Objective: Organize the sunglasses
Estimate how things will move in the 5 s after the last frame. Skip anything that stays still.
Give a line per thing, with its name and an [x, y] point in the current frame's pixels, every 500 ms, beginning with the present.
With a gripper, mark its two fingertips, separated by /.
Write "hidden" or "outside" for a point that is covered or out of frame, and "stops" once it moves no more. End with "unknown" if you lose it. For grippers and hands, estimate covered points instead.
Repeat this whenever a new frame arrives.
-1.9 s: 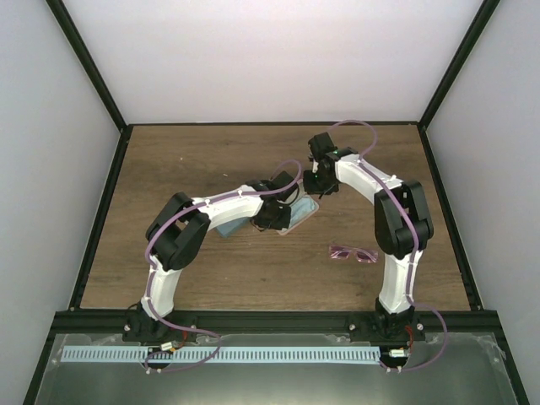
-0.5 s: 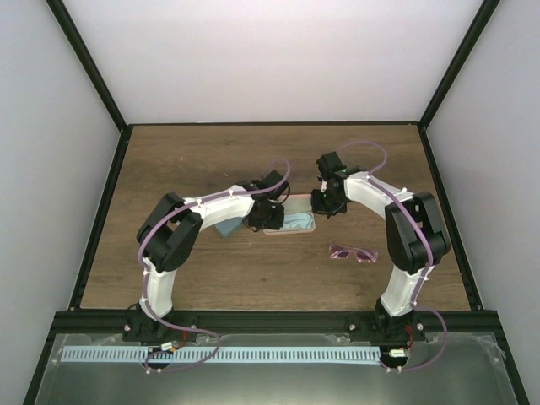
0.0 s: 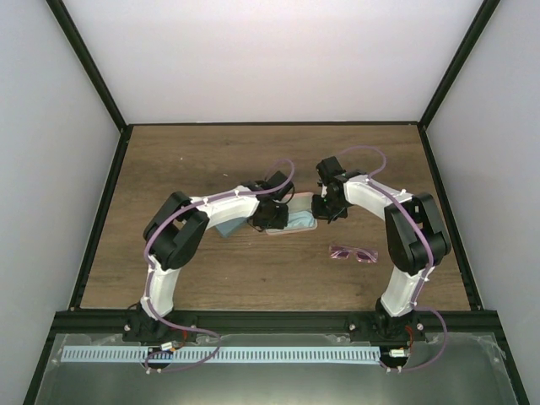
robot's left gripper: [276, 226]/[281, 226] [278, 226]/[278, 226] [275, 225]/[275, 225] [275, 224]/[279, 224] [294, 218]/[294, 218] [289, 223]/[289, 223] [283, 223]/[283, 223] [280, 216]/[288, 217] [266, 213]/[273, 214] [269, 218]/[276, 218] [272, 218]/[272, 218]
robot's right gripper: [319, 217]/[320, 217] [320, 218]/[320, 218] [320, 228]/[321, 228] [318, 223]/[319, 223] [318, 230]/[318, 230] [317, 231]/[318, 232] [316, 231]/[317, 231] [313, 224]/[315, 225] [304, 218]/[312, 220] stops

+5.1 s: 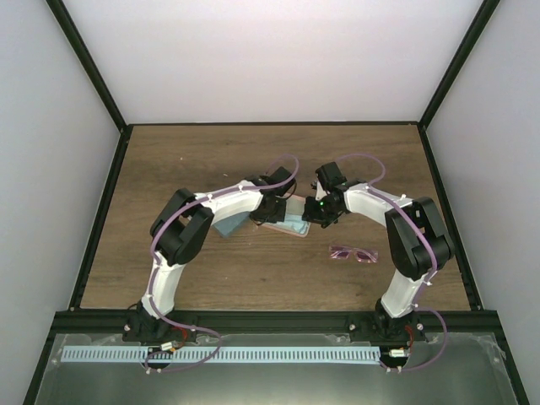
robot's left gripper: [272, 218]/[272, 218] [272, 218]/[272, 218] [269, 218]/[269, 218] [267, 218]/[267, 218] [267, 210]/[274, 211] [277, 210]/[280, 210] [277, 222]/[278, 222] [281, 211]/[288, 212] [340, 218]/[348, 224] [336, 231]/[340, 234] [333, 233]/[337, 236]
robot's right gripper: [303, 219]/[309, 220] [302, 218]/[308, 220] [302, 219]/[308, 221] [302, 220]/[308, 221] [302, 219]/[308, 221] [302, 212]/[309, 213] [307, 216]/[307, 216] [333, 216]/[342, 220] [377, 220]/[379, 222] [352, 251]/[352, 251] [354, 246]/[354, 247]

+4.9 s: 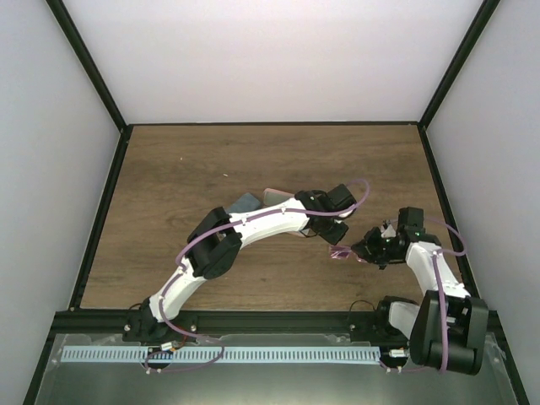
pink sunglasses: [354, 254] [354, 255] [354, 258] [354, 261] [354, 261] [354, 261] [354, 261] [354, 258] [352, 254] [331, 246] [286, 246]
robot's left gripper: [333, 233]/[337, 236] [329, 234]/[333, 237] [332, 229]/[336, 232] [347, 231]/[353, 240] [349, 241]/[353, 256] [357, 248]/[358, 264] [353, 250]/[355, 263] [351, 254]/[352, 260] [351, 253]/[352, 256] [329, 244]/[329, 247] [286, 247]/[286, 250]
robot's right gripper: [353, 247]/[353, 247] [355, 247]/[355, 247] [358, 244]/[358, 244] [393, 222]/[396, 228] [391, 224]/[396, 232] [389, 223]/[394, 231] [387, 224]/[392, 231] [386, 223]/[391, 231] [385, 222]/[390, 230] [369, 213]/[377, 223] [316, 219]/[326, 226]

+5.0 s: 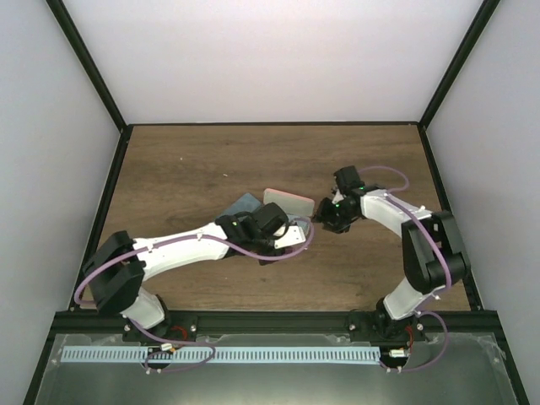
pink glasses case: [287, 213] [285, 213] [288, 213] [297, 222] stops
pink sunglasses: [283, 246] [280, 241] [278, 239] [280, 235] [288, 236] [293, 236] [295, 235] stops
robot's left gripper: [283, 246]/[284, 249] [277, 244]/[278, 247] [276, 241]/[277, 245] [277, 237]/[278, 241] [288, 235]/[289, 238] [297, 235]/[298, 238] [296, 230]/[296, 233] [302, 231]/[302, 234] [302, 228]/[302, 231] [296, 230]/[296, 233] [299, 222]/[300, 229]
robot's right gripper: [312, 220]/[323, 226] [304, 225]/[310, 228] [310, 226]/[311, 227] [320, 233]/[321, 234] [313, 218]/[326, 221] [326, 216]/[339, 220] [329, 225]/[342, 229] [330, 226]/[342, 230] [330, 231]/[343, 234] stops

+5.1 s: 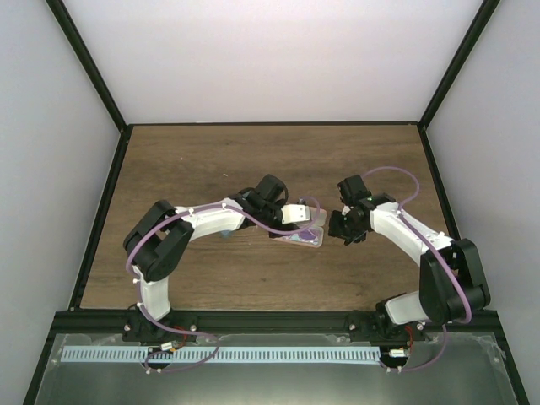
robot's left gripper: [299, 223]/[300, 230] [296, 209]/[298, 218] [278, 231]/[280, 235] [276, 231]/[278, 235] [276, 229]/[278, 232] [276, 227]/[279, 231] [274, 228]/[276, 232] [275, 232]/[278, 236] [273, 218]/[276, 222] [285, 237]/[288, 241] [276, 220]/[282, 224]
robot's right gripper: [330, 232]/[342, 235] [323, 217]/[325, 217] [301, 219]/[301, 219] [303, 233]/[303, 233] [303, 234]/[303, 234] [303, 232]/[303, 233] [305, 227]/[306, 227] [306, 227]/[307, 227] [304, 214]/[305, 214] [298, 193]/[298, 193] [302, 230]/[302, 230]

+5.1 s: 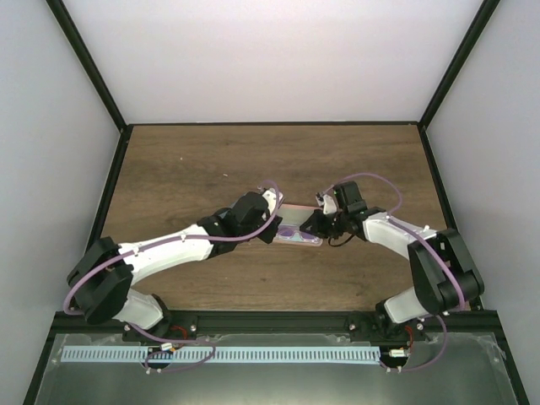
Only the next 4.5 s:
pink glasses case: [297, 224] [297, 224] [297, 224] [298, 224] [299, 226] [297, 229] [294, 231] stops
pink sunglasses: [297, 233] [297, 233] [297, 234] [298, 234] [297, 234] [293, 236] [289, 238] stops
robot's left gripper: [277, 217]/[282, 220] [271, 217]/[277, 220] [249, 222]/[271, 224] [279, 251]/[293, 258] [286, 243]/[301, 249] [279, 240]/[295, 244] [268, 239]/[284, 243] [258, 246]/[266, 247] [275, 245]/[275, 245] [276, 242]/[276, 242]
robot's right gripper: [301, 228]/[301, 228] [299, 228]/[299, 228] [300, 213]/[300, 213] [298, 180]/[300, 180] [298, 196]/[300, 196] [299, 212]/[301, 213] [294, 214]/[296, 215] [294, 216]/[296, 216] [294, 219]/[296, 219] [293, 227]/[295, 228]

